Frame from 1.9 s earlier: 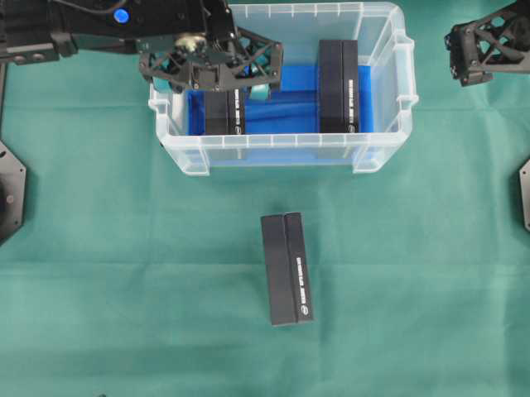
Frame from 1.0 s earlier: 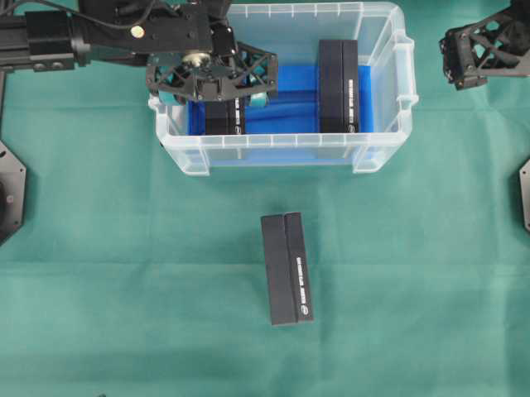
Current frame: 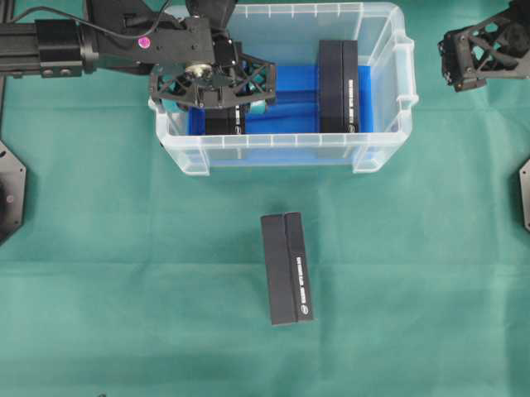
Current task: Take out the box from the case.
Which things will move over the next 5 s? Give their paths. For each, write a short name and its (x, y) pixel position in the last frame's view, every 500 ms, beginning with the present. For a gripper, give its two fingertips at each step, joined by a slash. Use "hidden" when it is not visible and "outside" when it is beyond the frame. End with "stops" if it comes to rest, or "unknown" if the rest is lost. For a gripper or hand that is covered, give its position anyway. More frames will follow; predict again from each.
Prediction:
black cardboard box: (225, 95) (222, 94) (220, 93) (217, 93) (203, 80) (193, 69) (189, 61) (188, 60) (188, 60) (190, 82) (187, 150)
robot's left gripper: (195, 98)/(250, 100) (208, 100)/(244, 101) (206, 100)/(242, 101) (199, 91)/(237, 92) (182, 59)/(226, 58) (163, 26)/(212, 25) (162, 22)/(211, 21) (161, 22)/(211, 21) (161, 21)/(211, 21) (165, 42)/(215, 42) (160, 137)/(210, 138)

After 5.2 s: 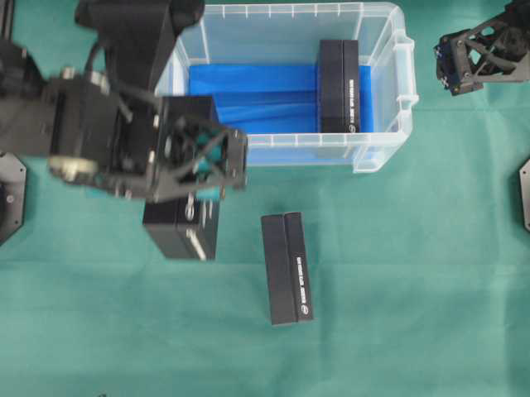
black cardboard box: (184, 178) (171, 231) (172, 229) (177, 245) (181, 257) (188, 262) (190, 266) stops
robot's left gripper: (155, 171)/(205, 172) (139, 223)/(191, 223) (136, 221)/(185, 222) (144, 244)/(186, 244) (160, 261)/(198, 263) (165, 265)/(202, 267) (155, 268)/(210, 271) (151, 266)/(208, 267) (115, 248)/(183, 247) (113, 243)/(185, 245) (71, 246)/(143, 251)

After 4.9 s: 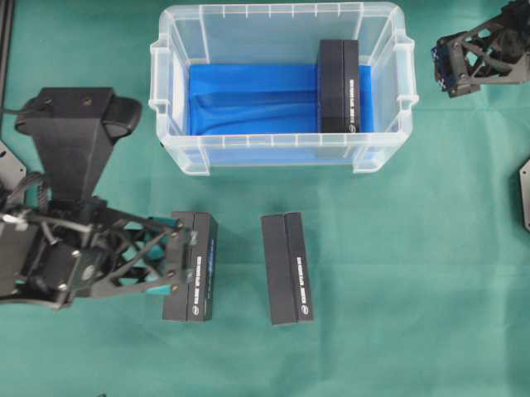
robot's left gripper: (95, 246)/(167, 249) (4, 238)/(76, 243) outside/(60, 204) outside/(66, 114) outside/(59, 63) outside/(66, 64) outside/(68, 64) outside/(66, 65) (7, 61)/(74, 64) stops
robot's right gripper: (435, 65)/(497, 58) (436, 66)/(497, 59) (438, 66)/(500, 59) (440, 67)/(502, 60) (444, 68)/(507, 62) (445, 67)/(508, 61) (434, 66)/(498, 60) (407, 59)/(471, 57) (360, 54)/(424, 51) (318, 55)/(381, 51) (313, 55)/(375, 52)

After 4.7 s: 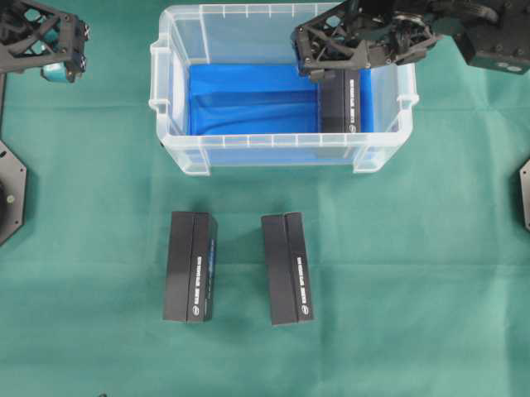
robot's right gripper: (313, 55)/(375, 51) (313, 55)/(375, 52) (312, 56)/(375, 53) (313, 56)/(375, 53) (317, 59)/(380, 57) (310, 67)/(370, 64) (309, 71)/(368, 68) (313, 72)/(370, 70) (308, 78)/(364, 76) (308, 78)/(363, 76) (312, 77)/(353, 76)

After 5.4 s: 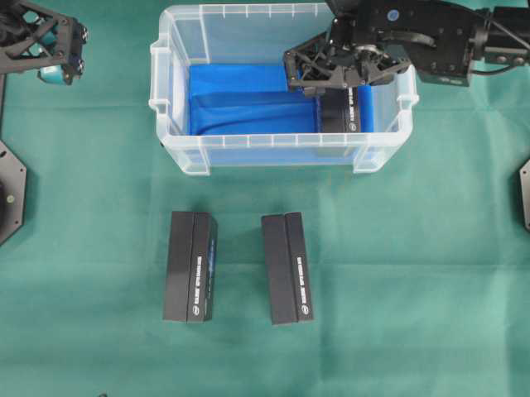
black cardboard box: (338, 90) (348, 82) (362, 67) (370, 57) (373, 54) (373, 54) (374, 59) (375, 90) (376, 152) (381, 215) (379, 246)
robot's left gripper: (9, 58)/(74, 64) (10, 58)/(75, 64) (20, 55)/(84, 60) stops
robot's right gripper: (314, 75)/(355, 74) (324, 57)/(368, 56) (343, 30)/(393, 30) (349, 12)/(402, 12) (349, 11)/(402, 12) (349, 10)/(403, 11) (349, 10)/(403, 11) (344, 48)/(399, 47) (344, 116)/(400, 114) (355, 191)/(413, 189) (352, 226)/(410, 223)

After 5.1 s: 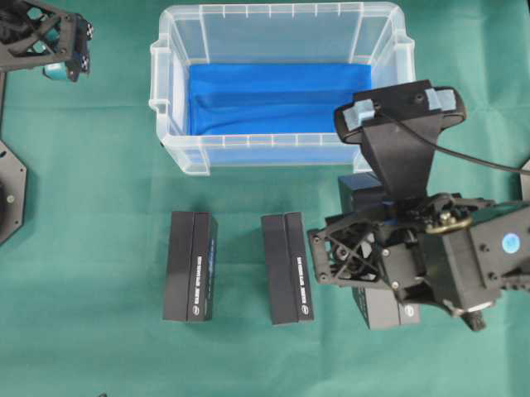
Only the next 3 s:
black cardboard box: (378, 251) (367, 259) (364, 275) (369, 282) (375, 287) (377, 285) (378, 283)
robot's right gripper: (352, 227)/(410, 224) (339, 236)/(393, 233) (340, 258)/(388, 257) (349, 266)/(393, 265) (352, 266)/(396, 265) (351, 260)/(411, 258) (352, 252)/(412, 250)

